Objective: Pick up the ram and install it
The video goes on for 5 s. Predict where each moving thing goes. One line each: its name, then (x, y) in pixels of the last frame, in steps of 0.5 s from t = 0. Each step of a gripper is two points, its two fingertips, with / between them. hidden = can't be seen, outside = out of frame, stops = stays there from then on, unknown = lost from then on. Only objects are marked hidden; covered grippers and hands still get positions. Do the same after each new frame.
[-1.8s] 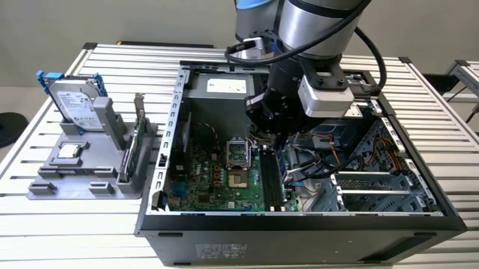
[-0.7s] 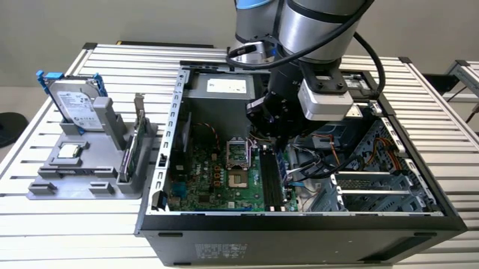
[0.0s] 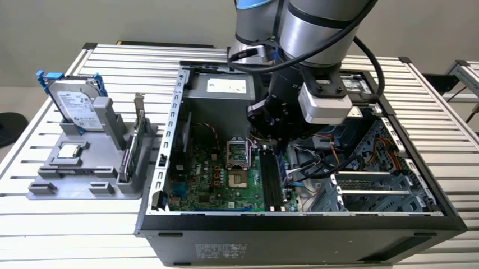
RAM stick: (281, 161) (282, 163) (283, 164) (284, 166) (285, 166) (285, 167) stops
gripper: (277, 151)/(277, 151) (278, 153)/(278, 153) (280, 155)/(280, 155) (281, 156)/(281, 156) (282, 157)/(282, 157) (283, 158)/(283, 158) stops

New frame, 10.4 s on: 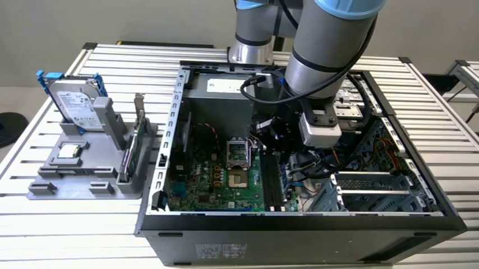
gripper: (281, 161)/(281, 161) (280, 162)/(280, 162) (280, 164)/(280, 164) (279, 166)/(279, 166) (280, 168)/(280, 168) (281, 169)/(281, 169) (281, 170)/(281, 170) stops

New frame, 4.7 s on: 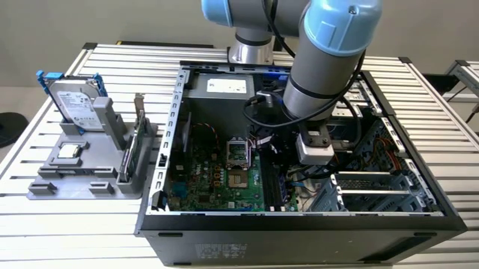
gripper: (280, 173)/(280, 173) (280, 173)/(280, 173) (280, 174)/(280, 174) (280, 174)/(280, 174) (280, 174)/(280, 174) (279, 174)/(279, 174) (279, 174)/(279, 174) (279, 174)/(279, 174) (260, 169)/(301, 172) (260, 169)/(301, 171) (261, 165)/(303, 167)

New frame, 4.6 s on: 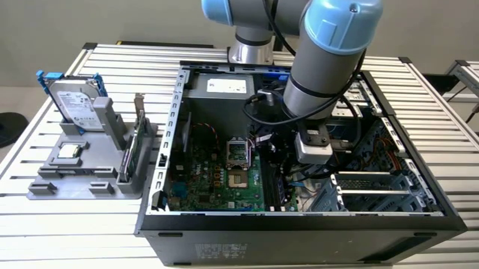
gripper: (260, 168)/(302, 171) (261, 164)/(304, 166) (262, 159)/(306, 162) (282, 164)/(282, 164) stops

